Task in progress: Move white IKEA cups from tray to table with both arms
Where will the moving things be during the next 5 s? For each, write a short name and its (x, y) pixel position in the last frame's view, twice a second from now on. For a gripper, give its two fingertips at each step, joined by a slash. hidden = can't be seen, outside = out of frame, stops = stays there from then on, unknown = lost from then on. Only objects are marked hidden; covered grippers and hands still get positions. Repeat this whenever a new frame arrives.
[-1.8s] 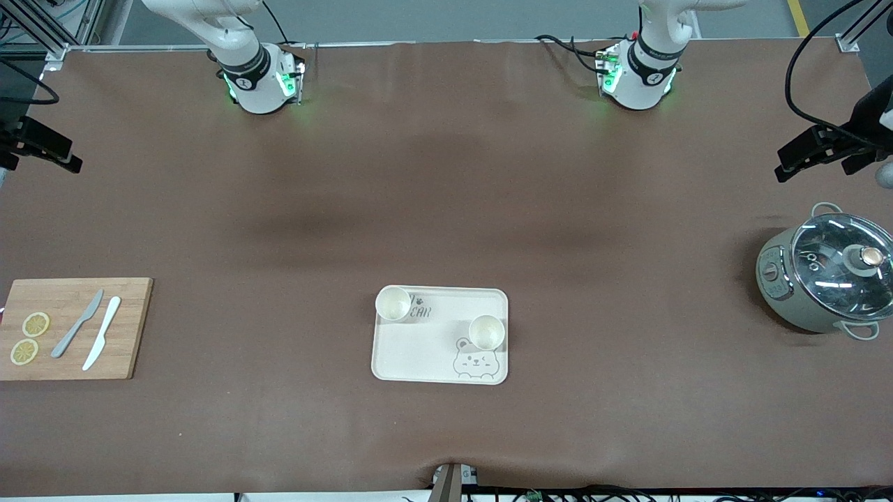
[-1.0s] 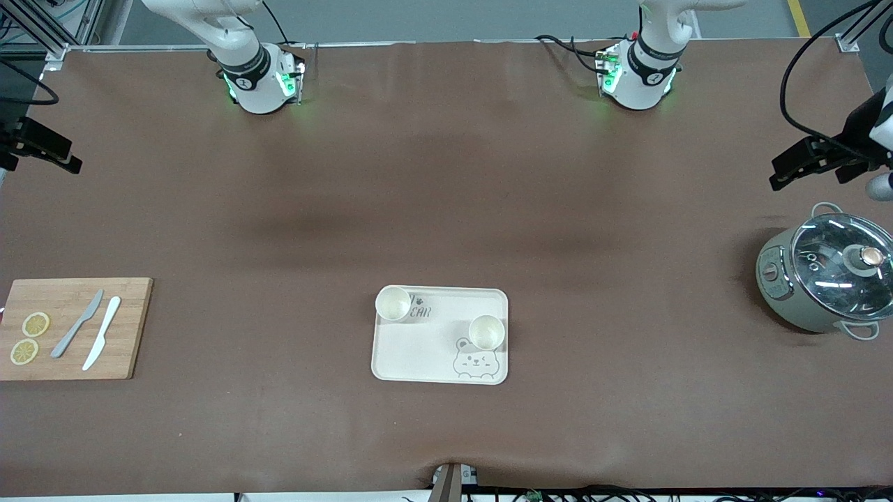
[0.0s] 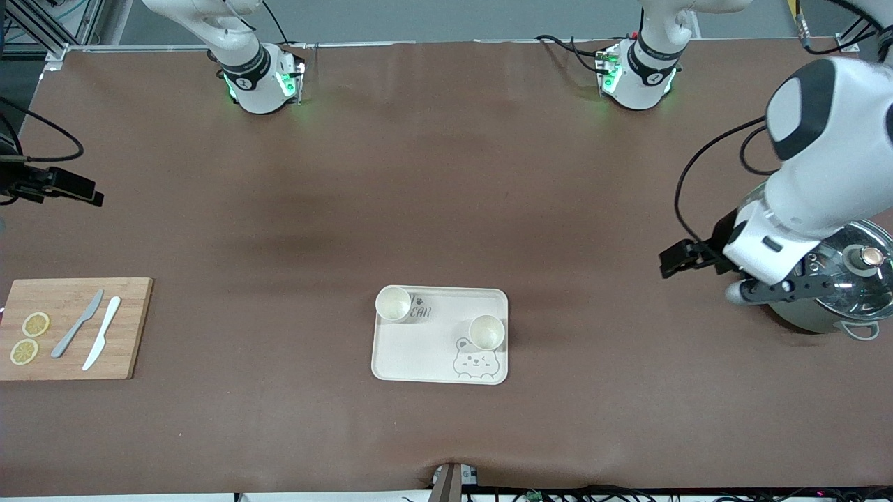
white cup: (486, 332) (486, 332) (486, 332) (486, 332) (486, 332) (486, 332) (486, 332) (485, 334) (490, 338) (557, 303) (637, 283)
robot's left gripper: (666, 272)/(716, 269) (595, 327)/(641, 320) (558, 323)/(605, 321) (551, 322)/(598, 321) (517, 332)/(561, 333) (495, 338)/(536, 339) (493, 338)/(523, 339) (496, 336)/(498, 336) (505, 344)/(506, 345) (573, 303)/(574, 303) (654, 283)/(656, 282)
robot's right gripper: (45, 197)/(100, 201) (50, 204)/(103, 208) (48, 204)/(102, 207) (71, 206)/(121, 210) (113, 216)/(156, 226) (165, 213)/(204, 233) (214, 230)/(252, 251) (277, 256)/(312, 278) (320, 278)/(353, 299) (355, 286)/(381, 303) (380, 289)/(394, 297)

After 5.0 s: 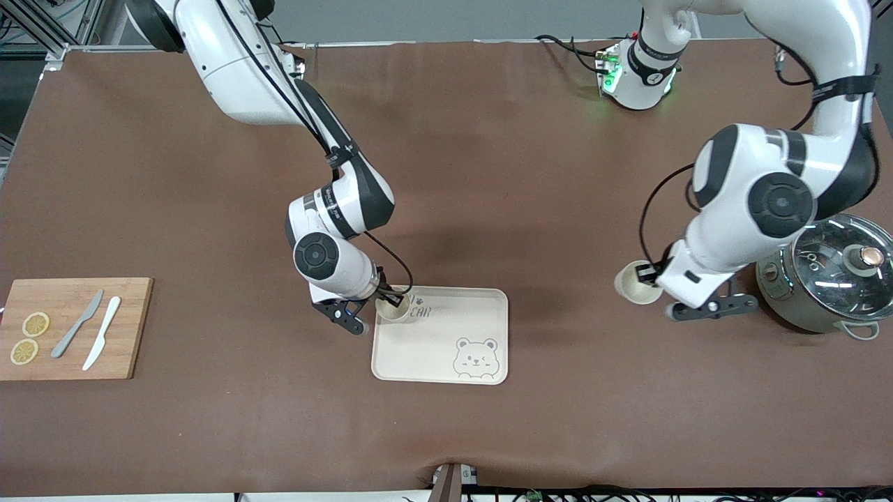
white cup: (393, 303) (349, 294) (305, 284) (261, 272) (218, 257) (202, 249) stops
white cup: (638, 283) (645, 287) (652, 291) (657, 294) stops
robot's left gripper: (654, 282)/(656, 282) (659, 268)/(660, 268) (668, 284)/(669, 283) (671, 300)/(672, 300) (671, 310)/(688, 307) (702, 295)/(747, 289) (736, 247)/(788, 240) (763, 212)/(819, 205) (791, 208)/(850, 201) (797, 164)/(861, 159) (768, 129)/(830, 127)
robot's right gripper: (380, 289)/(394, 297) (379, 296)/(380, 297) (310, 286)/(311, 286) (231, 260)/(232, 260) (186, 250)/(187, 250) (189, 247)/(190, 247) (183, 248)/(197, 248) (131, 268)/(170, 264) (86, 285)/(136, 276) (44, 221)/(103, 207) (38, 141)/(99, 138)

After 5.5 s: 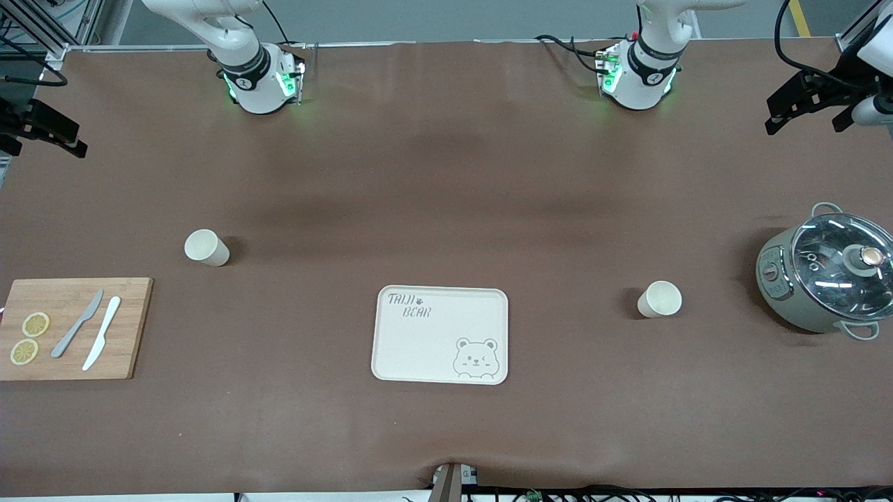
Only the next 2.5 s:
robot's left gripper: (769, 131)/(831, 128) (767, 144)/(828, 141) (777, 143)/(839, 139) (788, 144)/(853, 140) (787, 145)/(851, 140) (783, 154)/(847, 150)

